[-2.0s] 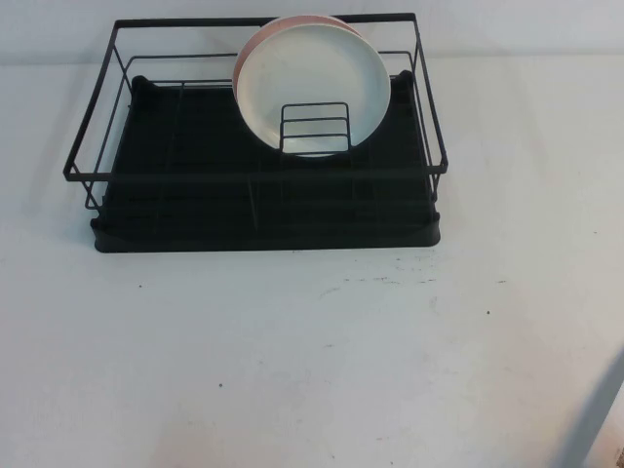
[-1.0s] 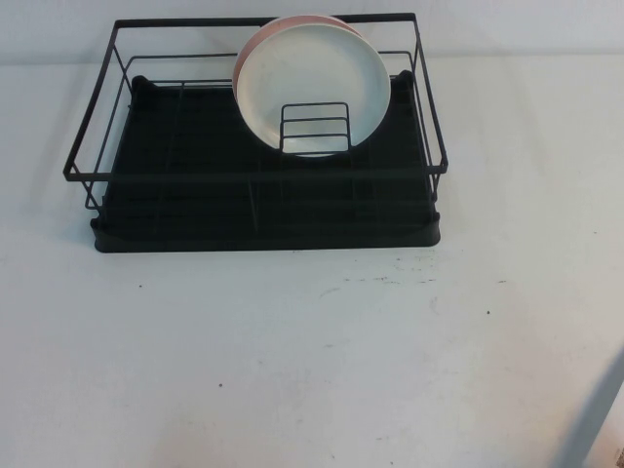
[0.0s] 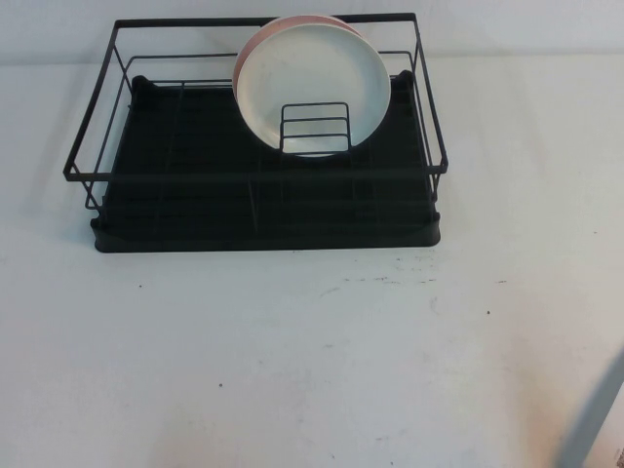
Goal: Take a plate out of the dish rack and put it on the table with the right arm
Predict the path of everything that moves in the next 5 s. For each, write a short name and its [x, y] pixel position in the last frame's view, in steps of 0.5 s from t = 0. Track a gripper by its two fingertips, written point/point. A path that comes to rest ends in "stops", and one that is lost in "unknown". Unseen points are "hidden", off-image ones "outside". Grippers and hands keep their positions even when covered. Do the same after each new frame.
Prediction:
white plate: [314, 91] [314, 91] [314, 91] [314, 91] [314, 91] [314, 91] [314, 91] [314, 91] [315, 101] [316, 106] [315, 98]
robot's right gripper: outside outside [616, 191]/[616, 191] [495, 51]/[495, 51] [396, 31]/[401, 29] [370, 38]/[384, 22] [364, 76]/[376, 59] [360, 76]/[372, 58] [361, 49]/[375, 31] [362, 60]/[376, 42] [361, 73]/[375, 57]

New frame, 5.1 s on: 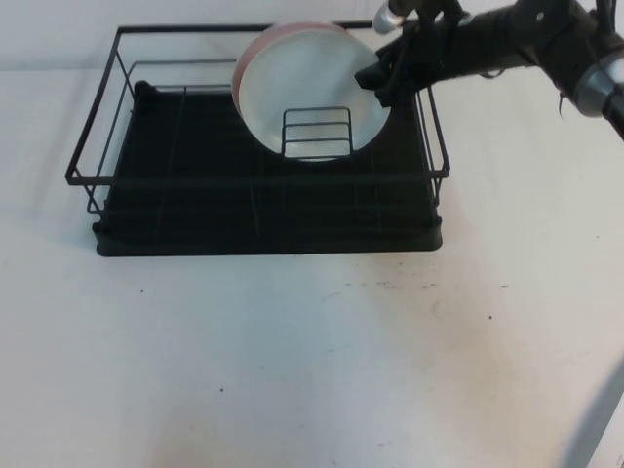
white plate: [315, 96] [321, 93] [326, 90] [329, 85] [331, 78] [332, 71] [305, 97] [305, 88] stops
robot's right gripper: [359, 72]/[374, 56] [359, 76]/[369, 65] [373, 63]/[382, 53] [377, 59]/[386, 49] [382, 52]/[391, 42] [382, 48]/[391, 39] [375, 51]/[390, 37] [375, 56]/[388, 43] [362, 61]/[373, 46] [363, 63]/[375, 48] [361, 76]/[373, 63]

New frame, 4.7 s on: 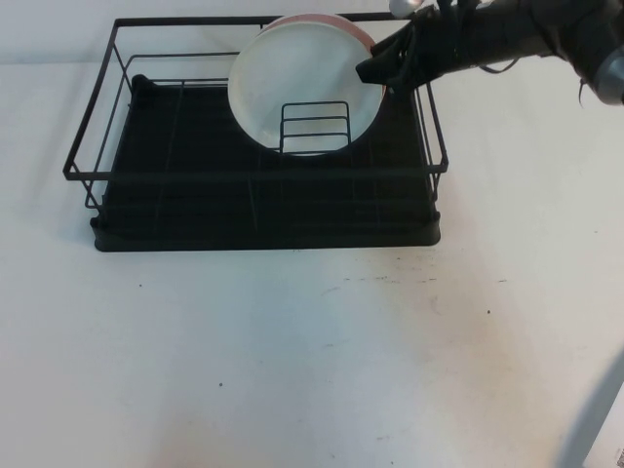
white plate: [305, 88] [302, 88] [302, 88] [303, 87] [309, 81] [331, 50] [378, 29] [459, 24] [533, 55] [523, 219] [469, 316]
robot's right gripper: [362, 73]/[374, 59] [360, 71]/[372, 58] [358, 66]/[370, 53] [358, 81]/[370, 70] [363, 77]/[366, 74] [393, 26]/[396, 23] outside outside outside outside [566, 376]/[571, 378]

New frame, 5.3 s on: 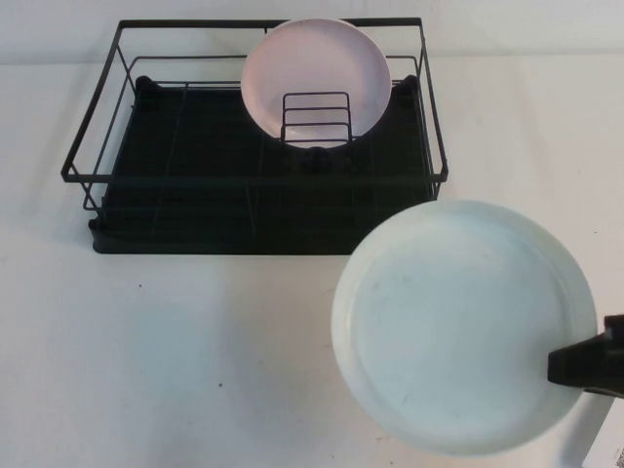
white plate: [464, 328] [397, 305] [368, 310] [334, 307] [329, 307] [326, 316] stops
robot's right gripper: [557, 369]/[562, 371] [477, 342]/[482, 343] [446, 325]/[451, 327] [404, 327]/[408, 329] [396, 323]/[406, 326] [406, 313]/[438, 318] [528, 279]/[529, 279] [602, 330]/[602, 330] outside outside outside

